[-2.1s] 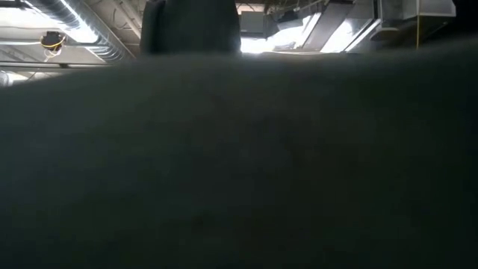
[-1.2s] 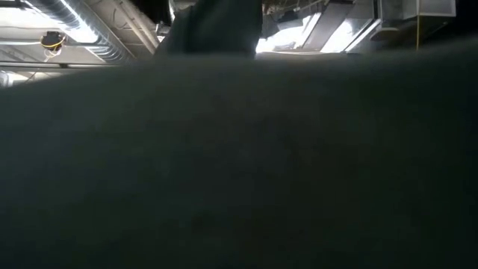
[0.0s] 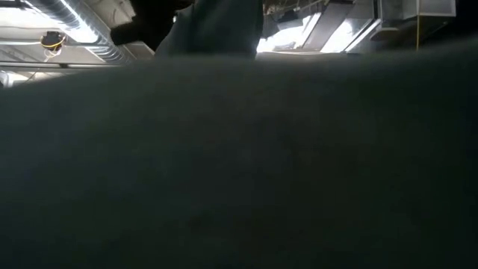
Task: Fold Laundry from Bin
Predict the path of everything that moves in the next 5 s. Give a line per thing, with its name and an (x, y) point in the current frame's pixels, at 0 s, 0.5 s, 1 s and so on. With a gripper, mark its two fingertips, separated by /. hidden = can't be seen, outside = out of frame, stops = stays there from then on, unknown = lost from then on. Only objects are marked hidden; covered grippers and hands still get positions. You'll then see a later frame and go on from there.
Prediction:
dark green garment: (239, 155) (239, 156) (238, 156) (239, 158) (230, 152) stops
right gripper: (178, 75)/(189, 75) (159, 70)/(169, 69) outside outside (134, 49)/(143, 54) (125, 75)/(136, 79) (125, 75)/(136, 79) (132, 77)/(142, 81) (141, 78)/(151, 82) (150, 80)/(161, 83) (148, 80)/(160, 83)

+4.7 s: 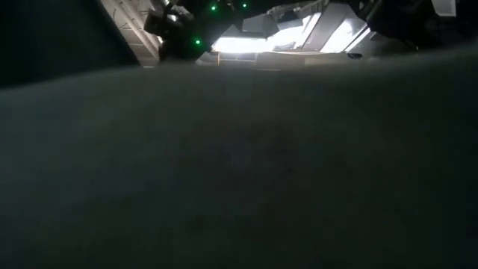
dark green garment: (232, 153) (232, 153) (232, 154) (232, 154) (233, 155) (232, 153) (236, 156) (240, 160) (242, 165) stops
left gripper: outside outside outside outside outside outside outside outside (226, 70)/(240, 70) (179, 58)/(190, 61) (87, 92)/(110, 92)
right gripper: (153, 81)/(164, 84) (145, 79)/(157, 82) (138, 77)/(149, 81) (130, 75)/(142, 79) (167, 51)/(177, 54) outside outside outside (324, 36)/(341, 43) (291, 57)/(305, 62) (287, 81)/(304, 85)

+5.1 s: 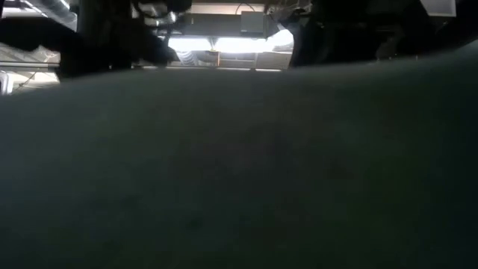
dark green garment: (242, 167) (242, 167) (242, 167) (242, 171) (251, 146) stops
left gripper: (67, 101)/(93, 101) (82, 115)/(106, 115) (93, 123)/(113, 123) (90, 104)/(101, 104) (78, 75)/(85, 75) (65, 68)/(73, 68) (63, 69)/(72, 69) (64, 70)/(73, 70) (64, 70)/(73, 70) (65, 71)/(74, 71) (51, 73)/(59, 72)
right gripper: (288, 86)/(306, 90) (284, 90)/(303, 94) (283, 97)/(303, 100) (296, 113)/(315, 113) (306, 92)/(321, 92) (312, 84)/(324, 84) (311, 82)/(322, 82) (303, 82)/(314, 82) (295, 82)/(306, 82) (289, 84)/(301, 84) (285, 86)/(299, 86)

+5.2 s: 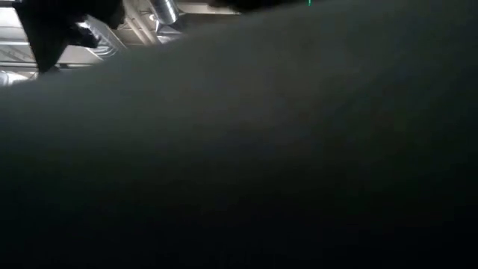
left gripper: (41, 75)/(49, 73) (28, 88)/(42, 88) (36, 117)/(54, 117) (56, 125)/(74, 125) (57, 119)/(75, 118) (46, 106)/(63, 103) outside outside outside outside outside
right gripper: (284, 86)/(299, 86) (294, 89)/(309, 89) (299, 93)/(314, 93) (294, 96)/(308, 96) (290, 97)/(305, 97) (288, 97)/(303, 97) (276, 99)/(291, 99) (258, 103)/(273, 103) (246, 105)/(261, 105) (246, 105)/(261, 105) (252, 105)/(267, 105)

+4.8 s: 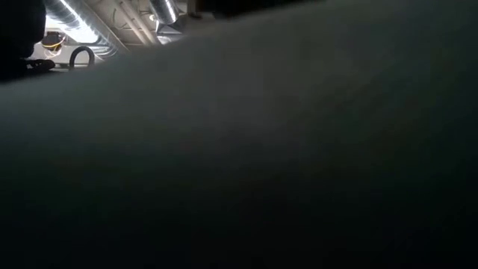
left gripper: outside outside outside outside outside outside (11, 112)/(30, 112) (34, 127)/(52, 127) (41, 131)/(60, 131) (49, 134)/(67, 134) (52, 134)/(71, 134)
right gripper: (246, 105)/(261, 105) (261, 105)/(276, 105) (281, 100)/(296, 100) (273, 97)/(288, 97) (273, 97)/(288, 97) (265, 97)/(280, 97) (269, 97)/(284, 97) (258, 101)/(273, 101) (230, 106)/(245, 106) (202, 112)/(217, 112) (187, 112)/(202, 112)

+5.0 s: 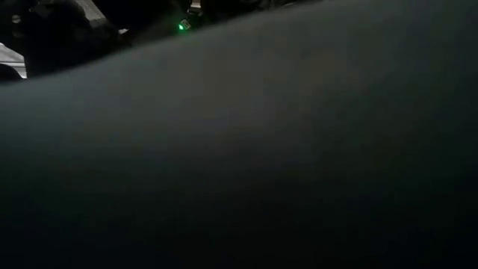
left gripper: (52, 134)/(71, 134) (49, 134)/(67, 134) (49, 127)/(67, 127) (43, 114)/(61, 114) (14, 118)/(33, 118) outside outside outside outside outside outside
right gripper: (187, 112)/(202, 112) (172, 112)/(187, 112) (142, 112)/(157, 112) (154, 112)/(169, 112) (175, 109)/(190, 109) (184, 108)/(198, 108) (189, 108)/(204, 108) (194, 108)/(209, 108) (203, 105)/(218, 105) (211, 103)/(226, 103) (217, 101)/(232, 101)

